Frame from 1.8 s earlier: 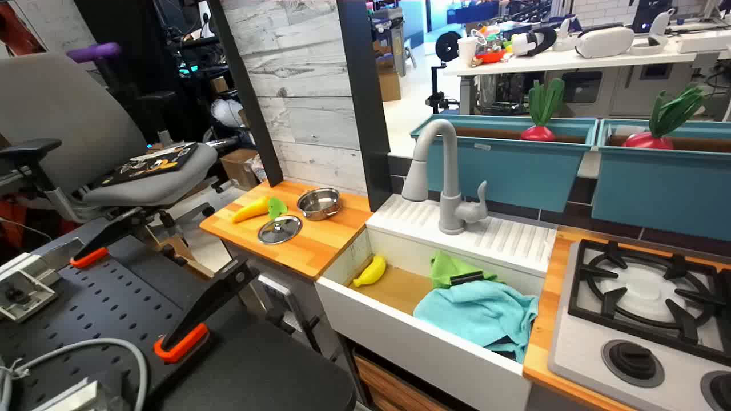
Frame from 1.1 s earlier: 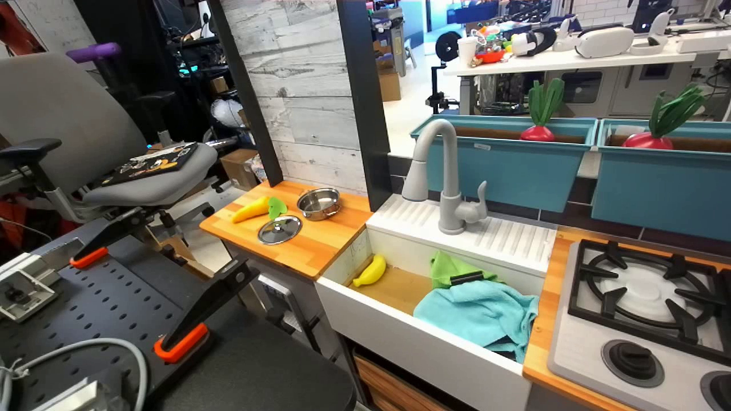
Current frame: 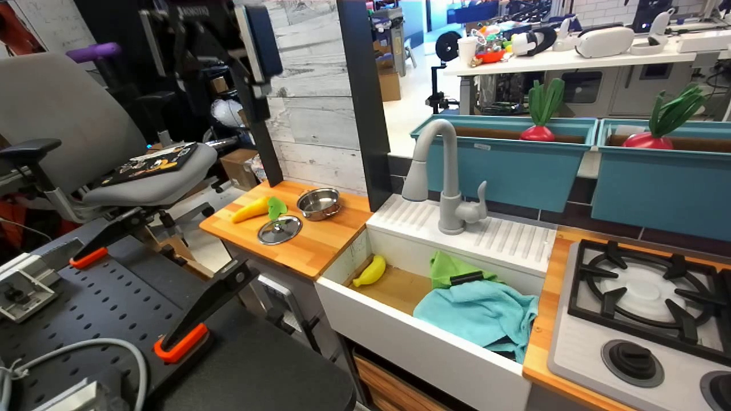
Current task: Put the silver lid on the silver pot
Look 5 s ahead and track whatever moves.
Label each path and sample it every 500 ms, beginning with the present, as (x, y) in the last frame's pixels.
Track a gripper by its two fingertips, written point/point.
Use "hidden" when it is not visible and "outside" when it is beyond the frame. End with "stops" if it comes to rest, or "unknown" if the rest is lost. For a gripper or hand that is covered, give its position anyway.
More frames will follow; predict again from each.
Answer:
gripper: (262, 122)/(207, 115) (309, 194)/(265, 185) (316, 206)/(274, 199) (314, 207)/(273, 199) (292, 218)/(258, 210) (289, 221)/(263, 217) (306, 224)/(283, 221) (312, 215)/(289, 214) (310, 206)/(287, 207) (298, 210)/(273, 208) (294, 211)/(266, 205)

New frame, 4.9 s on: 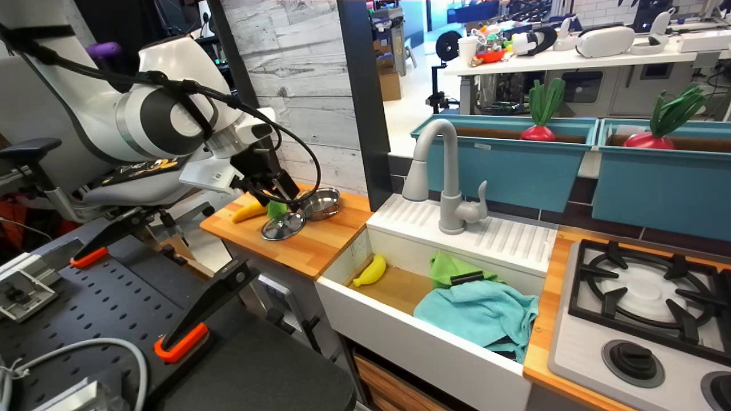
silver pot lid: (283, 226) (283, 226) (283, 226) (283, 226) (283, 226) (280, 227) (275, 227) (266, 221) (256, 214) (246, 207) (264, 197)
gripper: (295, 209)/(267, 204) (288, 223)/(261, 216) (294, 224)/(266, 218) (297, 222)/(269, 216) (296, 223)/(269, 218) (289, 226)/(279, 224) (281, 224)/(274, 223) (262, 225)/(254, 225) (253, 222)/(246, 222) (248, 205)/(240, 205) (267, 193)/(260, 193)

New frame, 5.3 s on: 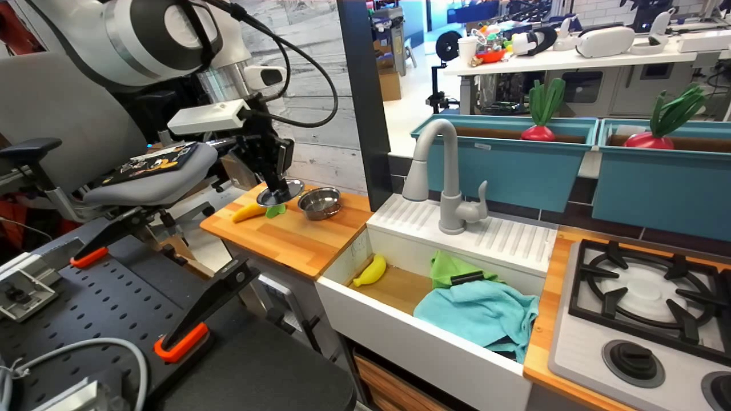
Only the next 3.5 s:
silver pot lid: (280, 193) (294, 188) (302, 191) (310, 195) (318, 199) stops
gripper: (284, 189)/(276, 190) (298, 184)/(291, 184) (306, 185)/(298, 185) (315, 191)/(308, 191) (321, 194)/(314, 194) (320, 197)/(313, 197) (324, 198)/(303, 197) (321, 193)/(289, 192)

